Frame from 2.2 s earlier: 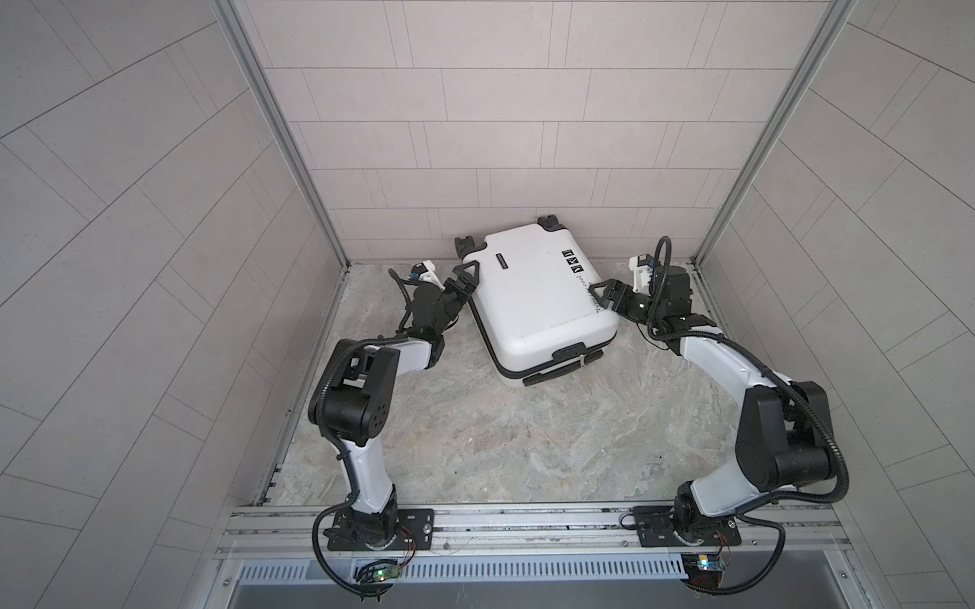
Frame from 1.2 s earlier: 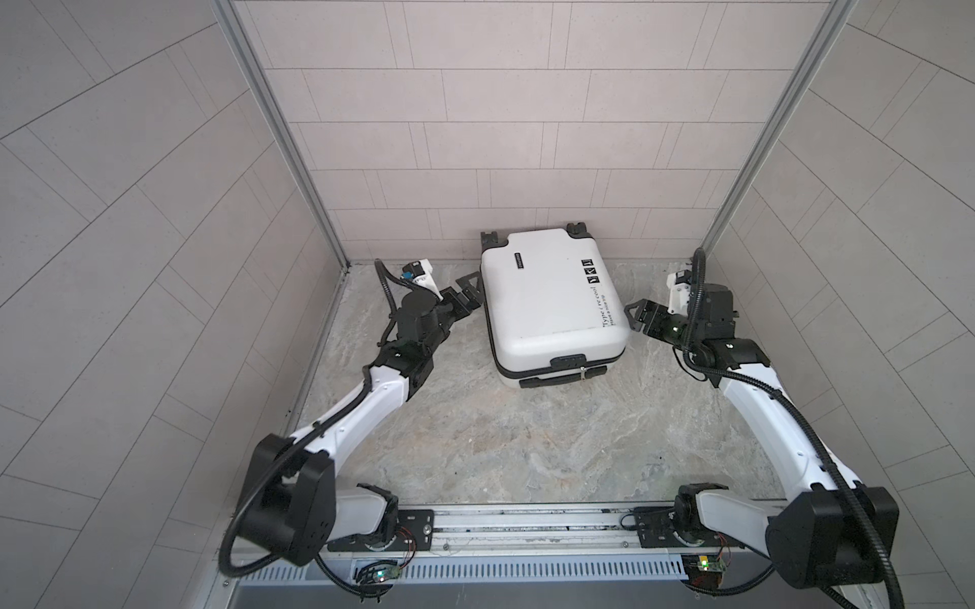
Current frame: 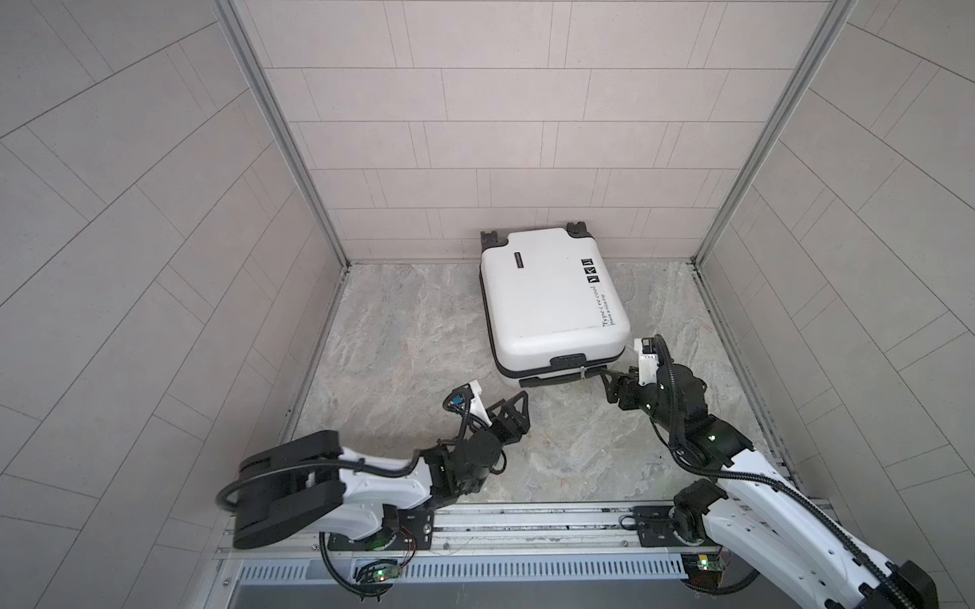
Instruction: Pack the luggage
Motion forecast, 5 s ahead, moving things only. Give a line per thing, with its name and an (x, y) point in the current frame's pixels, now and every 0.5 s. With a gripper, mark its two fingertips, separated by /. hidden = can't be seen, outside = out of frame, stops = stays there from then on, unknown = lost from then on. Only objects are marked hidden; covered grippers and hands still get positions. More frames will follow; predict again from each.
left gripper: (523, 391)/(527, 393) (551, 391)/(556, 391) (545, 382)/(551, 382) stops
right gripper: (600, 375)/(603, 370) (611, 368)/(614, 364) (612, 370)/(615, 365) (608, 374)/(611, 369) (594, 385)/(599, 381) (580, 381)/(585, 376) (579, 376)/(583, 371) (577, 370)/(582, 367) (579, 368)/(583, 365) (590, 368)/(594, 365) (598, 367)/(602, 363)

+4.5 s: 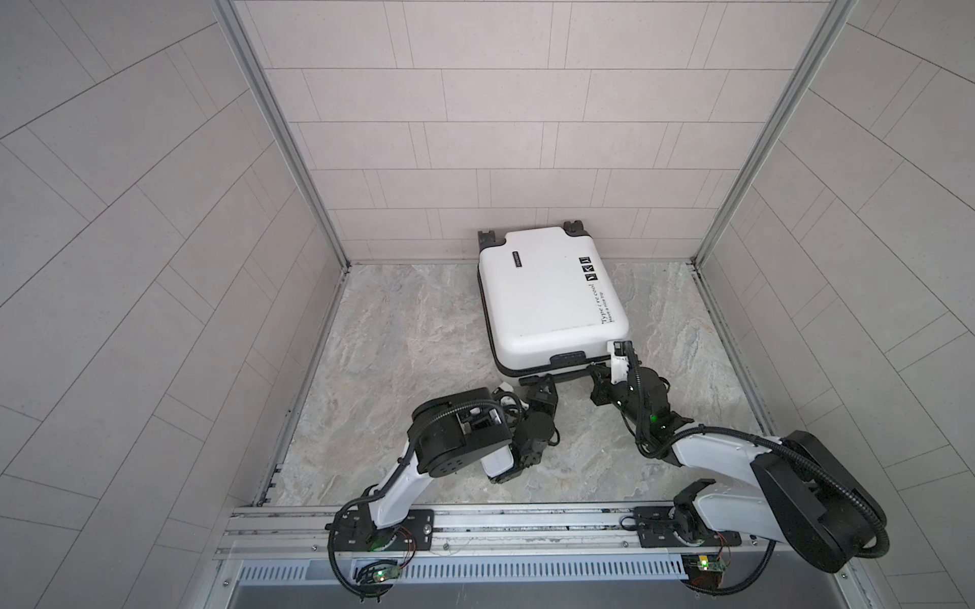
white hard-shell suitcase: (550, 301) (550, 301) (550, 303) (546, 304) (539, 307) (532, 312) (524, 315) (516, 313) stops
left gripper: (545, 375)/(550, 375) (545, 375)/(550, 375) (544, 378)/(548, 378) (538, 381)/(543, 381) (526, 387)/(532, 387) (513, 392)/(519, 392) (505, 394)/(511, 394) (500, 393)/(507, 393) (494, 386)/(504, 384) (480, 378)/(497, 373) (455, 369)/(481, 359)
right gripper: (590, 368)/(594, 365) (598, 367)/(602, 363) (605, 365)/(608, 362) (603, 367)/(607, 363) (598, 368)/(601, 365) (597, 368)/(600, 365) (593, 367)/(596, 364) (587, 360)/(590, 357) (592, 357)/(594, 353) (598, 352)/(600, 347) (607, 344)/(610, 340)

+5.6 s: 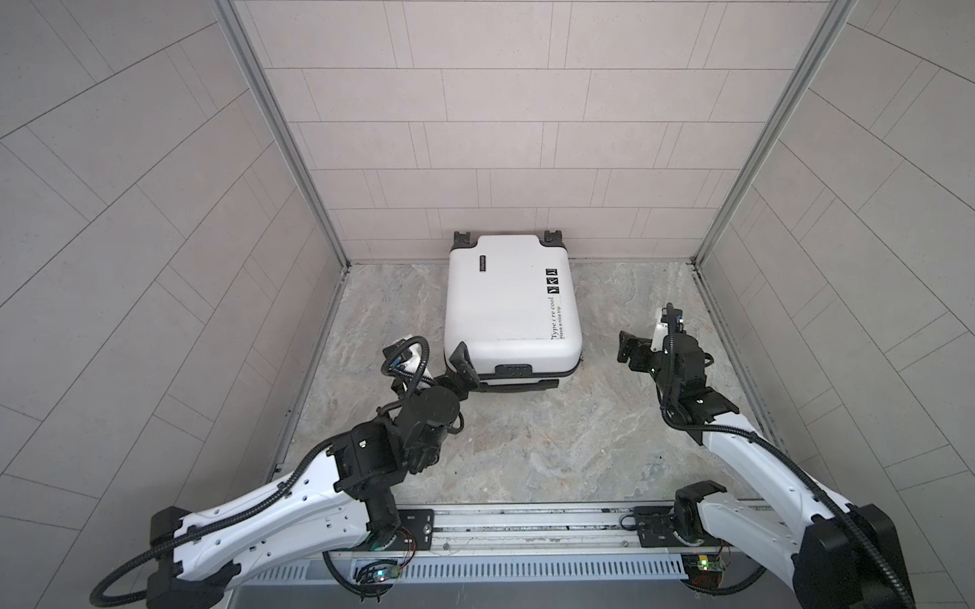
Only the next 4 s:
left gripper: (425, 358)/(463, 343) (404, 336)/(461, 326) (392, 336)/(448, 326) (365, 354)/(410, 340) (360, 357)/(403, 342) (361, 359)/(403, 344) (372, 350)/(414, 339) stops
right gripper: (619, 335)/(622, 330) (637, 308)/(648, 304) (641, 303)/(685, 303) (643, 326)/(697, 336) (647, 339)/(702, 348) (641, 343)/(693, 349) (632, 344)/(686, 349) stops

